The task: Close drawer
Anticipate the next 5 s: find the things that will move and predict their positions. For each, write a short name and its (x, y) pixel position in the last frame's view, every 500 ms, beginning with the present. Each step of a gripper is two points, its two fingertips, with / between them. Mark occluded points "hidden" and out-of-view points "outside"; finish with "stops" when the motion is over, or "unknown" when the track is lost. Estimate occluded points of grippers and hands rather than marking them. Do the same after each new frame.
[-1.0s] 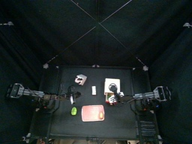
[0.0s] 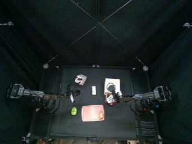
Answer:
red-fronted wooden drawer: (112, 97) (112, 97) (112, 97) (112, 97) (112, 97) (112, 97) (112, 97) (112, 97) (112, 96) (112, 92) (112, 90)
robot's left gripper: (82, 92)/(82, 93) (83, 89)/(83, 90) (87, 86)/(87, 87) (95, 82)/(96, 83) (103, 77)/(104, 78) (107, 75)/(108, 75) (108, 76)/(109, 77) stops
robot's right gripper: (106, 98)/(111, 95) (110, 97)/(111, 97) (109, 101)/(110, 101) (110, 107)/(110, 106) (111, 107)/(111, 107) (111, 107)/(111, 106) (111, 106)/(111, 106) (111, 104)/(111, 104) (111, 102)/(111, 101) (111, 98)/(111, 98) (110, 95)/(110, 95)

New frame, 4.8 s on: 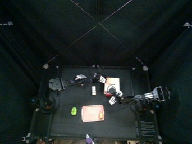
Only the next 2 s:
robot's left gripper: (108, 77)/(109, 78) (108, 77)/(109, 78) (108, 76)/(109, 77) (106, 74)/(106, 75) (101, 83)/(102, 83)

